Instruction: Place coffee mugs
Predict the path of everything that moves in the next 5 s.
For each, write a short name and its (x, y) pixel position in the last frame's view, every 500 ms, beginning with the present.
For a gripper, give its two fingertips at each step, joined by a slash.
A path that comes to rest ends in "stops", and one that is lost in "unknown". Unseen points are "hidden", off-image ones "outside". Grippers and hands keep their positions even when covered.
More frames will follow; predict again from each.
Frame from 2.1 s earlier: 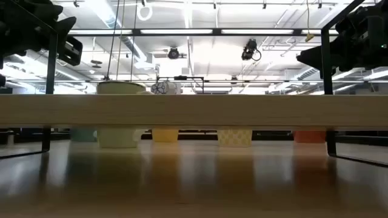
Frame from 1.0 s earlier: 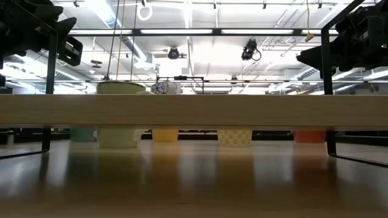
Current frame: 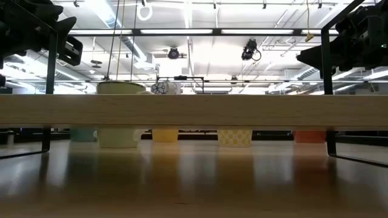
left gripper: (63, 8)/(76, 19) (78, 7)/(86, 17) (94, 6)/(96, 15) (97, 24)/(99, 28) (92, 50)/(97, 48) (85, 75)/(90, 74) (89, 88)/(94, 87) (90, 98)/(95, 97) (89, 106)/(95, 106) (89, 111)/(95, 111) (90, 112)/(94, 111)

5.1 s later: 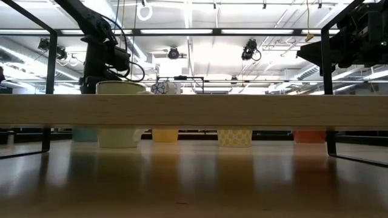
teal mug: (87, 120) (103, 82) (120, 44) (113, 15) (69, 4) (36, 13) (31, 14) (22, 15) (23, 19) (24, 23) (25, 29)

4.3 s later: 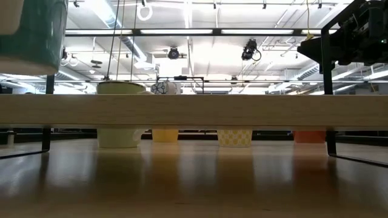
teal mug: (24, 21) (25, 27) (25, 32) (21, 37) (19, 37) stops
left gripper: outside outside outside outside outside outside outside outside (135, 36)/(138, 35) (135, 50)/(138, 51) (130, 80)/(133, 81)

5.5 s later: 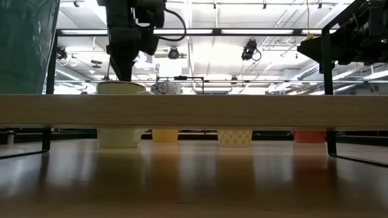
teal mug: (17, 38) (17, 38) (17, 38) (17, 38) (17, 38) (17, 38) (17, 38) (17, 38) (14, 38) (10, 38) (9, 38)
light green mug: (121, 114) (121, 114) (128, 114) (135, 115) (159, 85) (200, 15) hidden (180, 1) (149, 17) (119, 33) (114, 35)
left gripper: (124, 92)/(127, 94) (124, 99)/(128, 100) (127, 100)/(130, 101) (130, 101)/(133, 102) (144, 85)/(147, 86) outside outside outside outside outside outside

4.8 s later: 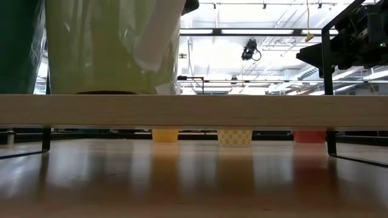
light green mug: (114, 35) (113, 36) (113, 37) (116, 38) (126, 37) (111, 36) (95, 34) stops
right gripper: (296, 55)/(296, 58) (296, 55)/(296, 58) (296, 55)/(296, 58) (296, 55)/(296, 58) (296, 55)/(296, 58) (296, 54)/(296, 57) (299, 38)/(298, 43) (305, 5)/(303, 8) (296, 11)/(296, 15) (293, 44)/(295, 48) (299, 75)/(301, 77)

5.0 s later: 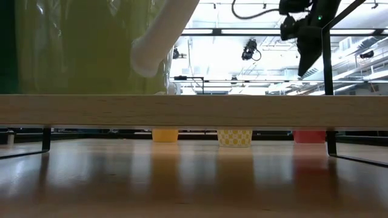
red mug: (310, 120) (310, 120) (310, 120) (311, 120) (313, 120) (325, 119) (331, 119) (328, 119) stops
right gripper: (299, 75)/(301, 77) (312, 87)/(316, 87) (313, 102)/(318, 102) (316, 110)/(321, 110) (317, 113)/(320, 112) (317, 114)/(321, 113) (312, 115)/(315, 114) (306, 115)/(309, 114) (298, 115)/(312, 114) (295, 99)/(309, 101) (293, 75)/(302, 80)

